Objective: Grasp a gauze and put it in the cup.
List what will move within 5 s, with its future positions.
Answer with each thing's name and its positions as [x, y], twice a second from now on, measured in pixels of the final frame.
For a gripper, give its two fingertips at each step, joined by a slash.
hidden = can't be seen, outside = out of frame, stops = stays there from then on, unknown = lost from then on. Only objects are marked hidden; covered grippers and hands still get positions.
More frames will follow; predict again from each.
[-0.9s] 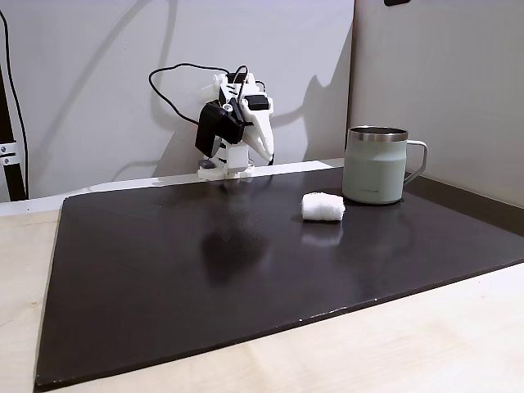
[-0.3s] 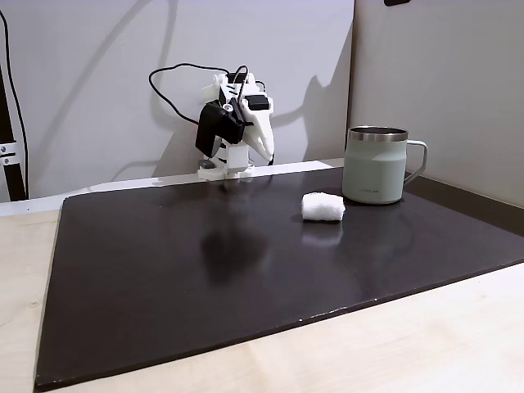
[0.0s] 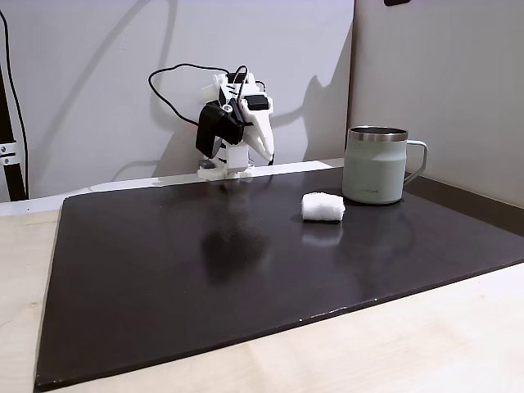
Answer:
white gauze roll: [323, 207] [323, 207] [323, 207] [323, 207] [323, 207] [323, 207] [322, 206] [322, 205] [325, 187] [333, 142] [352, 99]
white robot gripper: [272, 158]/[269, 160] [278, 118]/[275, 120] [280, 79]/[277, 81] [285, 84]/[282, 86] [298, 123]/[294, 120] [311, 161]/[306, 155] [316, 186]/[312, 178] [317, 202]/[314, 195] [320, 194]/[318, 188] [328, 150]/[324, 145] [349, 106]/[343, 105]

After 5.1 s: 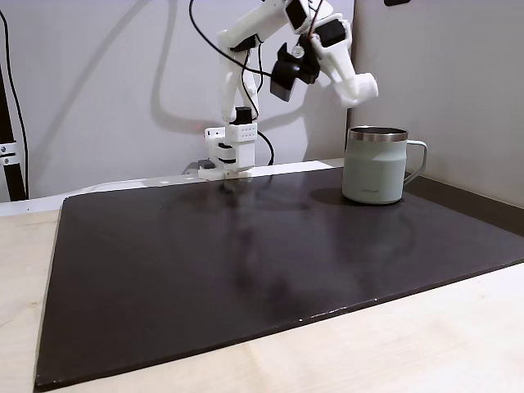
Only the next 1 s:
white gauze roll: [356, 90] [371, 102] [373, 114]
white robot gripper: [355, 97]/[348, 97] [376, 106]/[363, 108] [377, 118]/[363, 120]

